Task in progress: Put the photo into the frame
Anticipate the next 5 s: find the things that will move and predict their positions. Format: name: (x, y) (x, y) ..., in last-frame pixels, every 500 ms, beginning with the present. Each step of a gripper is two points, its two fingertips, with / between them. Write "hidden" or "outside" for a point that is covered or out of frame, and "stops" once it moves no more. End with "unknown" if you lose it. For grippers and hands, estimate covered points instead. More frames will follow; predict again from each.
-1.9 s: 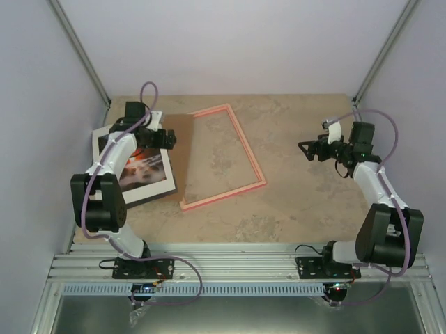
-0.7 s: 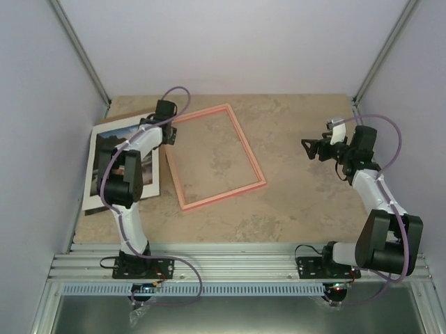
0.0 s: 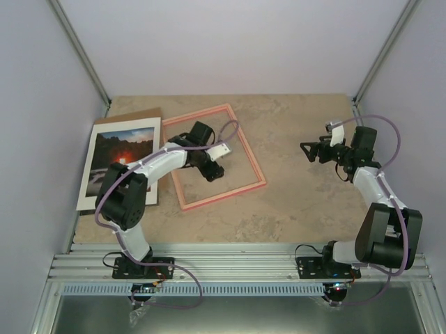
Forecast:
robot's left gripper: (212, 160)/(223, 176) (226, 188)/(229, 198) (220, 196)/(220, 201) (218, 184)/(219, 202) (267, 152)/(281, 168) (274, 158)/(292, 165) (276, 163)/(294, 168) (277, 163)/(295, 168) (277, 163)/(295, 167) (278, 163)/(295, 167) (275, 151)/(293, 157)
robot's right gripper: (302, 144)/(321, 138) (316, 147)/(336, 143) (336, 160)/(357, 159) (345, 173)/(366, 174) (349, 179)/(370, 188) (352, 175)/(373, 186) (346, 158)/(366, 167) (342, 141)/(362, 147) (340, 139)/(351, 144) (354, 140)/(358, 141) (359, 130)/(359, 130)

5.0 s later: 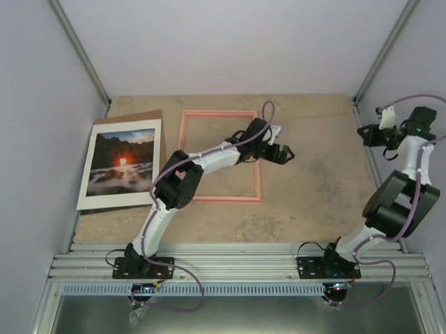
pink picture frame: (217, 156) (217, 156) (217, 156) (217, 156) (217, 156) (217, 156) (217, 156) (221, 156) (232, 160) (241, 164) (241, 164)
clear plastic sheet: (325, 160) (314, 144) (304, 127) (296, 107) (264, 93) (192, 91) (174, 90) (176, 93) (193, 101) (216, 111) (238, 121)
robot's left gripper: (275, 151)/(293, 156) (253, 113)/(270, 125) (245, 107)/(258, 123) (244, 96)/(246, 103) (237, 97)/(237, 97) (176, 82)/(176, 82) (166, 87)/(166, 87) (166, 86)/(166, 86) (175, 91)/(175, 91) (202, 104)/(202, 104) (214, 118)/(214, 118)
robot's right gripper: (359, 130)/(359, 130) (365, 102)/(365, 102) (356, 90)/(357, 90) (363, 57)/(363, 56) (351, 42)/(355, 37) (299, 104)/(316, 106) (254, 141)/(272, 140) (254, 150)/(267, 148) (271, 161)/(279, 160) (282, 154)/(298, 150) (295, 122)/(301, 114)

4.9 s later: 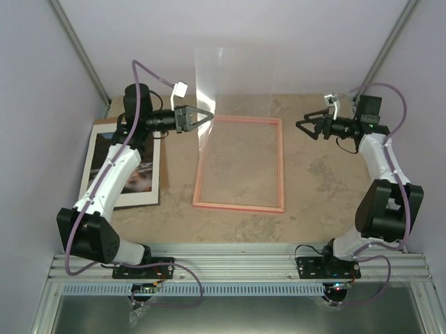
clear plastic sheet: (235, 120) (248, 125) (251, 131) (240, 157) (241, 162) (242, 165) (241, 168) (242, 170) (243, 169) stops
robot's left gripper: (213, 116)/(213, 116) (218, 123)/(218, 123) (215, 122)/(215, 122) (206, 134)/(206, 134) (191, 138)/(199, 137) (189, 146)/(197, 143) (186, 141)/(196, 140) (187, 159)/(195, 157) (191, 163)/(197, 161) (195, 160)/(200, 157) (195, 156)/(200, 153)
robot's right gripper: (297, 124)/(305, 117) (286, 129)/(289, 120) (282, 135)/(282, 135) (261, 145)/(261, 145) (255, 147)/(256, 147) (257, 157)/(257, 157) (263, 162)/(263, 162) (264, 165)/(264, 165) (266, 157)/(266, 157) (266, 154)/(266, 154) (266, 153)/(266, 153)

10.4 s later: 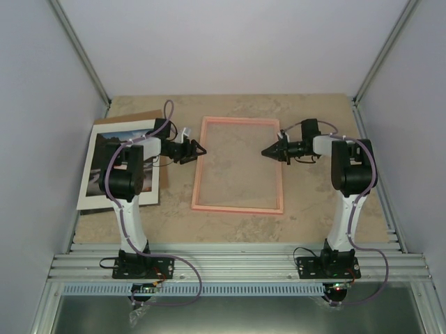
robot's left gripper: (197, 157)/(206, 152) (197, 157)/(206, 152) (197, 157)/(206, 152) (192, 155)/(201, 151) (188, 154)/(198, 151) stops
robot's right gripper: (263, 153)/(263, 153) (263, 157)/(265, 159) (260, 150)/(270, 158) (266, 146)/(282, 152) (278, 156)/(287, 156) (276, 157)/(284, 157) (276, 154)/(284, 153) (272, 153)/(284, 150) (279, 164)/(291, 161) (280, 171)/(293, 167) (277, 175)/(292, 168)

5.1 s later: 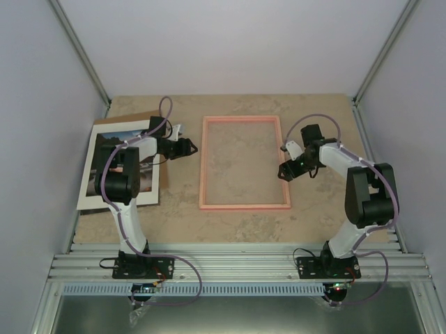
robot's left gripper: (186, 153)/(197, 150) (186, 153)/(197, 150) (186, 153)/(197, 150) (225, 150)/(232, 160) (276, 189)/(270, 206) (281, 195)/(275, 212) (283, 194)/(277, 211) (277, 184)/(275, 202) (224, 118)/(239, 133) (163, 130)/(185, 134) (147, 166)/(168, 172)
robot's right gripper: (279, 176)/(294, 169) (282, 188)/(297, 178) (279, 187)/(296, 174) (292, 173)/(302, 170) (290, 178)/(296, 179) (289, 179)/(294, 180) (289, 179)/(293, 180) (289, 171)/(295, 172) (290, 131)/(302, 130) (269, 130)/(282, 126) (265, 130)/(277, 126)

